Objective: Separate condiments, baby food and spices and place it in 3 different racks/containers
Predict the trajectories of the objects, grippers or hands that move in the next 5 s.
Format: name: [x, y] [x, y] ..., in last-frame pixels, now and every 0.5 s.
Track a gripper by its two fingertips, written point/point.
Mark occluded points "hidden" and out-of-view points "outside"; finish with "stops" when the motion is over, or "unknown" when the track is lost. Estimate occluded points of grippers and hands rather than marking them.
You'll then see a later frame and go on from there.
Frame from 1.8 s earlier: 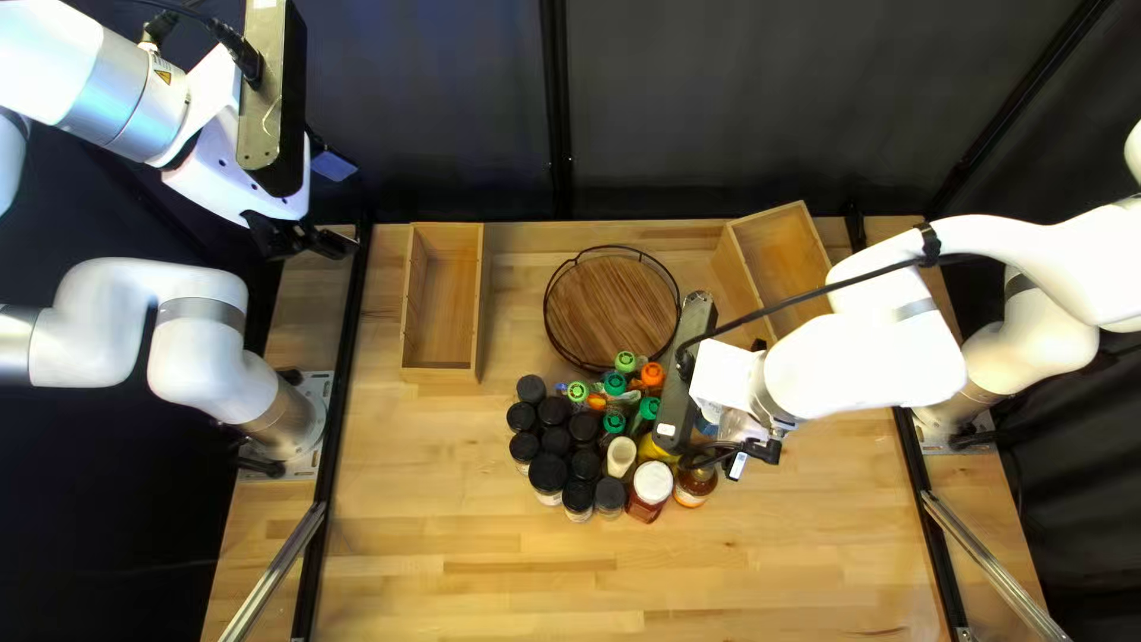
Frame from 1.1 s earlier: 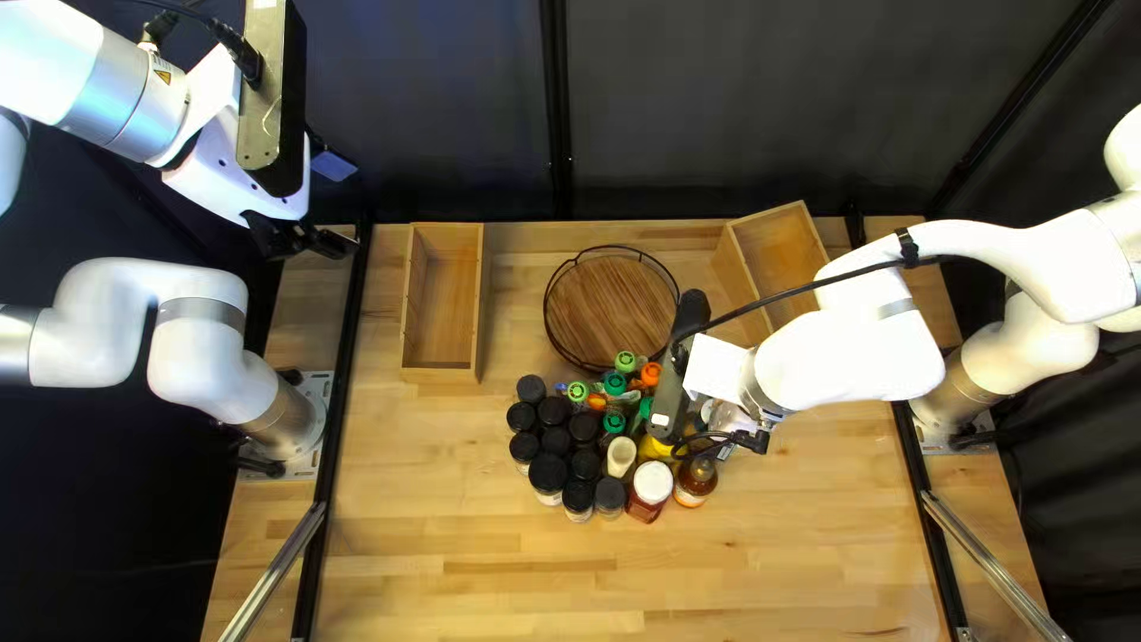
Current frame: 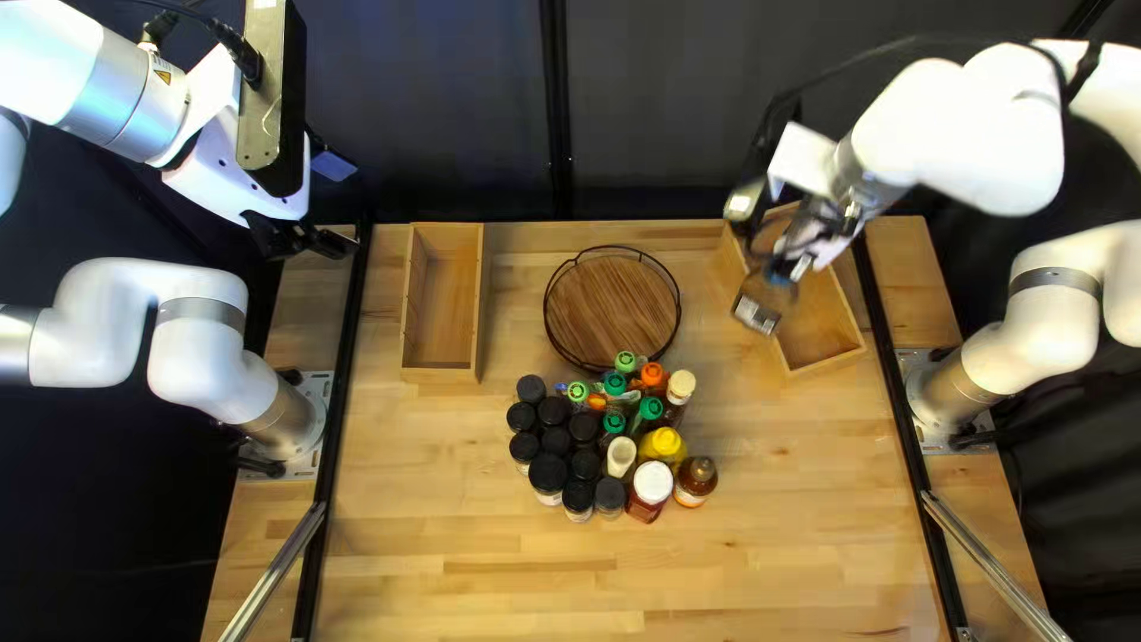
blue-capped dressing bottle: [767, 296] [782, 261] [792, 241] [787, 241] [775, 242] [778, 240] [784, 239] [785, 243] [776, 244] stops
right gripper: [774, 282]/[784, 260] [789, 245]/[800, 226] [799, 223]/[809, 205] [794, 222]/[804, 205] [783, 221]/[793, 203] [786, 218]/[796, 200] [792, 217]/[802, 199] [793, 224]/[803, 205] [782, 233]/[796, 200] [761, 274]/[779, 221] [731, 342]/[743, 281]

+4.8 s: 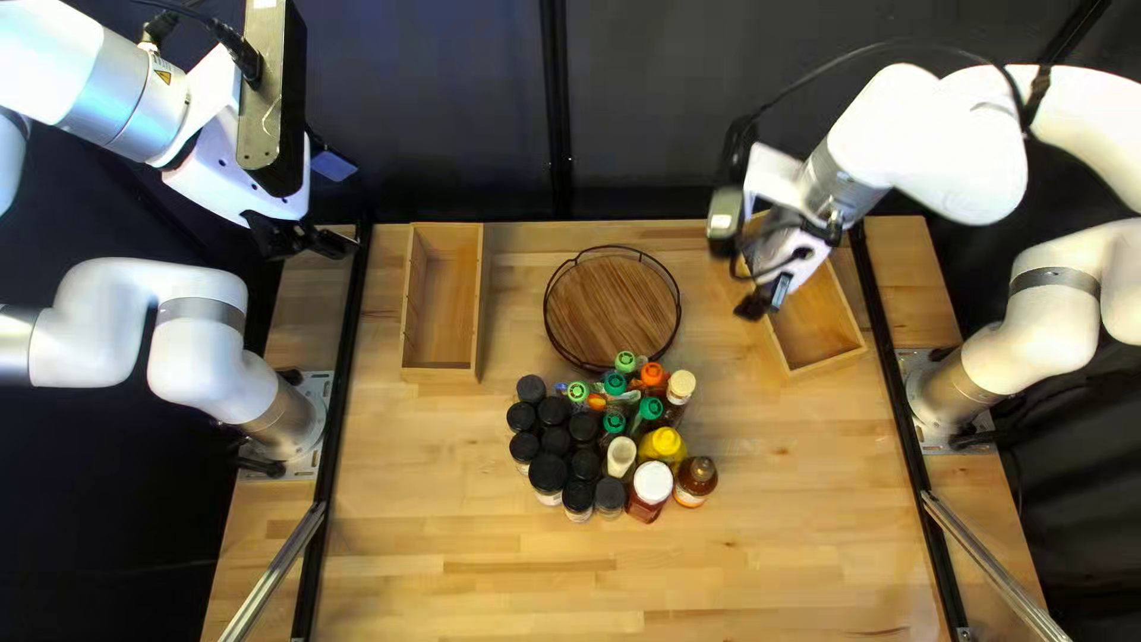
cream-capped brown sauce bottle: [676, 401] [676, 401] [676, 401] [684, 398] [700, 393] [746, 344] [780, 307] [805, 283] [803, 274] stops
right gripper: [740, 316]/[758, 255] [722, 371]/[727, 309] [703, 419]/[697, 355] [701, 417]/[692, 367] [714, 391]/[710, 366] [760, 332]/[767, 312] [795, 294]/[805, 275] [819, 270]/[830, 252] [816, 263]/[827, 245] [815, 266]/[826, 245] [810, 272]/[830, 226]

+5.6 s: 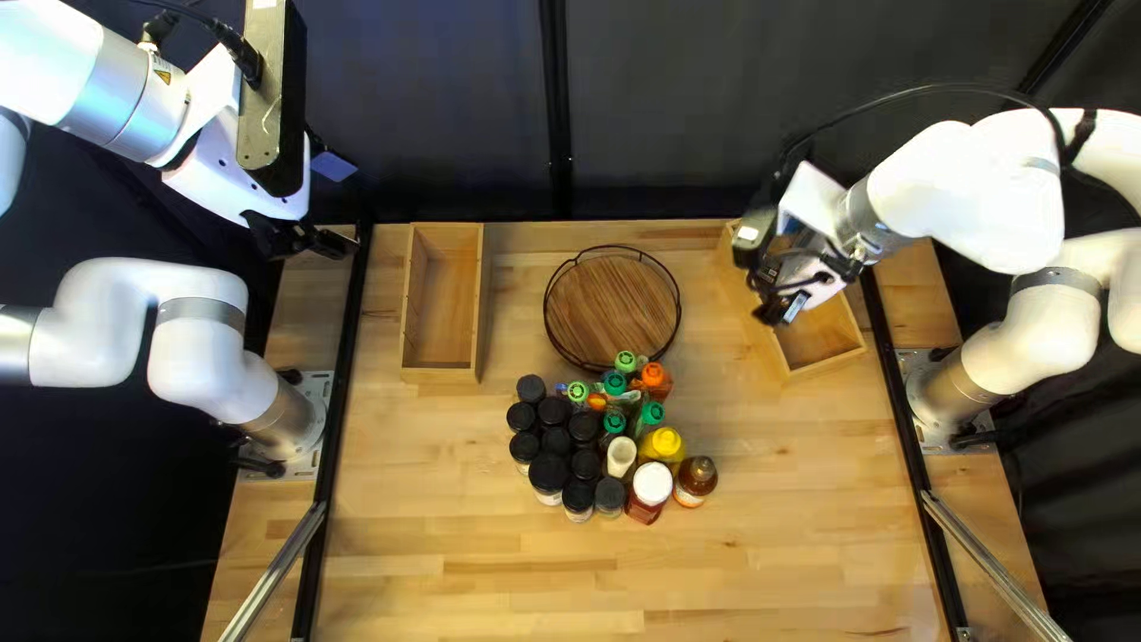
amber sauce bottle with white label: [693, 481] [693, 481] [693, 481] [694, 481] [696, 479] [724, 448] [776, 387] [817, 333] [826, 317] [829, 308] [822, 314]
right gripper: [759, 321]/[783, 266] [743, 405]/[744, 339] [726, 458]/[723, 391] [710, 508]/[702, 441] [710, 492]/[705, 453] [741, 453]/[738, 431] [797, 388]/[797, 367] [835, 327]/[841, 307] [841, 310]/[849, 291] [840, 305]/[850, 279] [818, 335]/[836, 278]

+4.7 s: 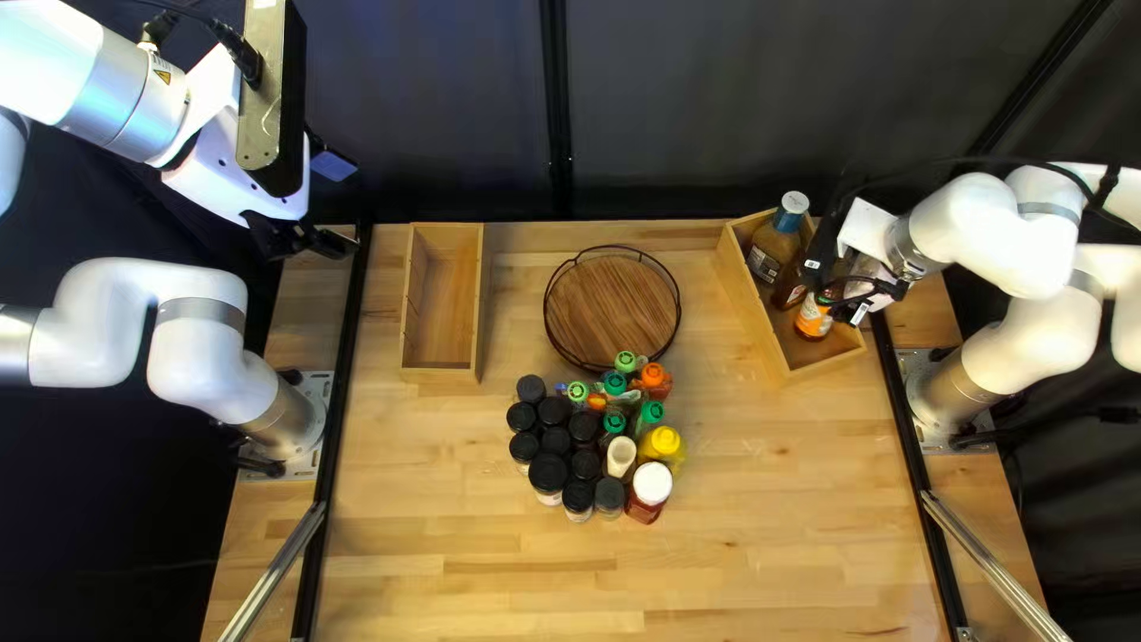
right gripper: [833, 319]/[850, 268] [807, 347]/[825, 286] [763, 415]/[754, 353] [756, 443]/[732, 382] [758, 450]/[731, 390] [714, 480]/[684, 421] [673, 533]/[647, 469] [669, 538]/[642, 474] [673, 533]/[647, 468] [677, 526]/[653, 462] [679, 520]/[656, 456]

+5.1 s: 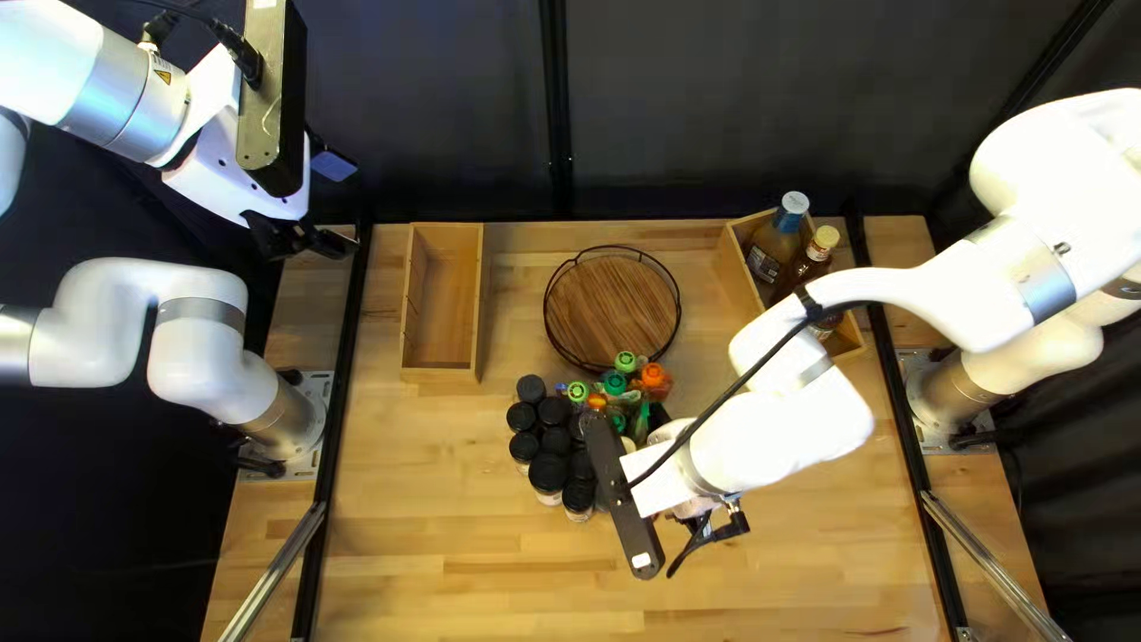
white-capped ketchup bottle: hidden hidden hidden hidden hidden hidden hidden [776, 308] [788, 289] [793, 291] [791, 300]
right gripper: [679, 519]/[656, 455] [678, 522]/[654, 458] [661, 512]/[642, 465] [662, 505]/[646, 465] [674, 484]/[661, 450] [719, 420]/[710, 388] [764, 355]/[760, 326] [793, 304]/[795, 277] [801, 287]/[808, 259] [802, 291]/[809, 262] [797, 303]/[806, 267]

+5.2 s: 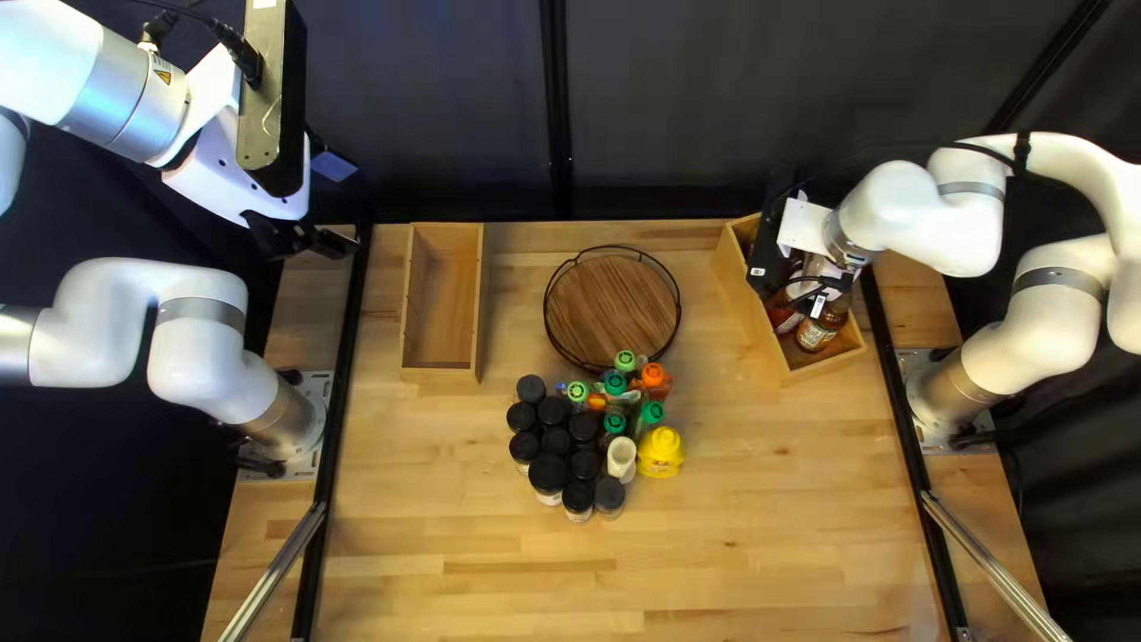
yellow mustard bottle: [660, 453] [660, 453] [660, 453] [660, 453] [660, 453] [663, 451] [700, 428] [778, 377] [811, 342] [811, 329] [808, 332]
right gripper: [795, 309]/[806, 269] [779, 370]/[788, 320] [762, 432]/[770, 370] [701, 473]/[723, 409] [658, 469]/[686, 418] [661, 456]/[680, 425] [708, 431]/[721, 410] [790, 375]/[802, 355] [825, 337]/[838, 317] [821, 328]/[833, 308] [815, 332]/[827, 312]

